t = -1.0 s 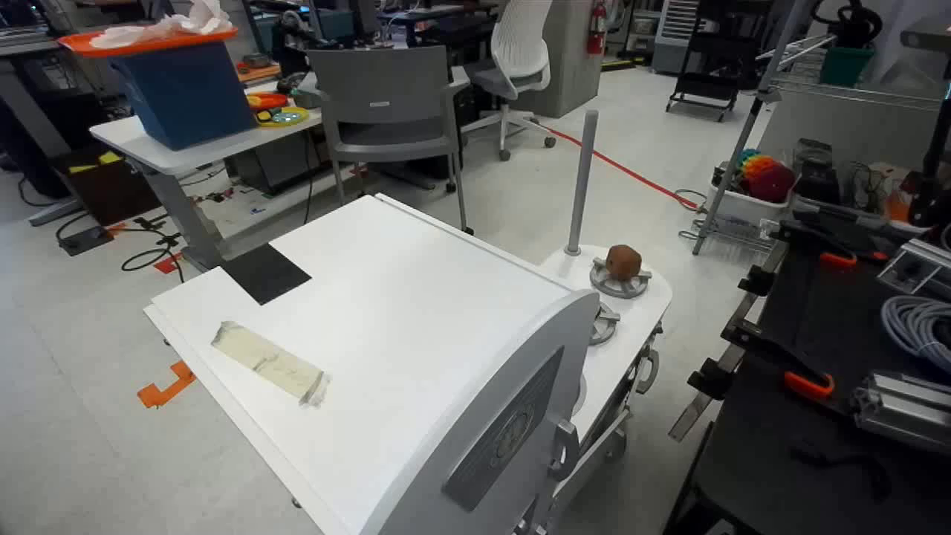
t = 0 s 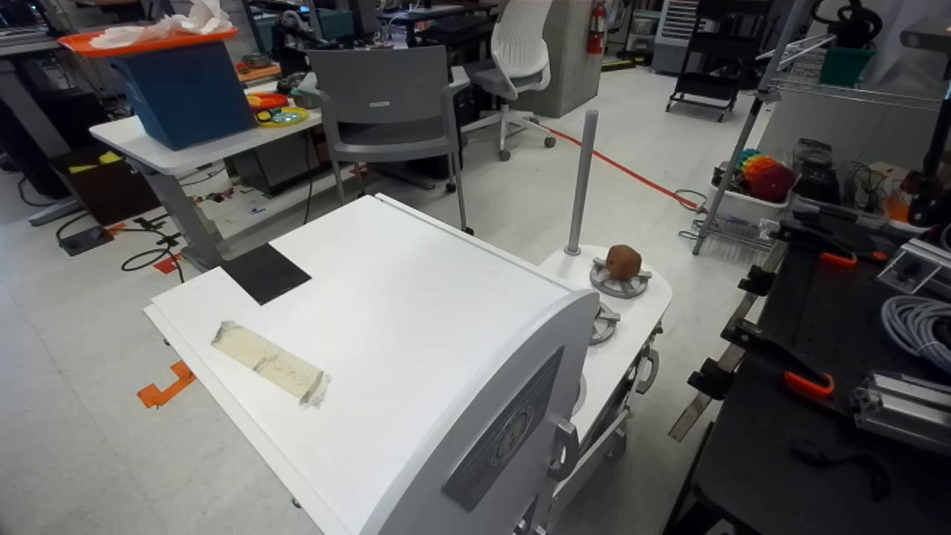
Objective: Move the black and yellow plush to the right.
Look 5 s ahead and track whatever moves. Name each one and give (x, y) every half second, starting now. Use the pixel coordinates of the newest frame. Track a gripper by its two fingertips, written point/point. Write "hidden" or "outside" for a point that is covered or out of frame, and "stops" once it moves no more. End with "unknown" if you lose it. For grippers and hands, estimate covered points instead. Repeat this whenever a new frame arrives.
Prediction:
gripper: outside/(710, 16) (711, 65)/(672, 96) (648, 151)/(622, 178) (608, 233)/(583, 259) (602, 274)/(575, 298) (606, 286)/(578, 309) (600, 304)/(587, 316) (589, 298)/(586, 301) (591, 269)/(587, 272) (605, 273)/(601, 276) (608, 274)/(604, 277)

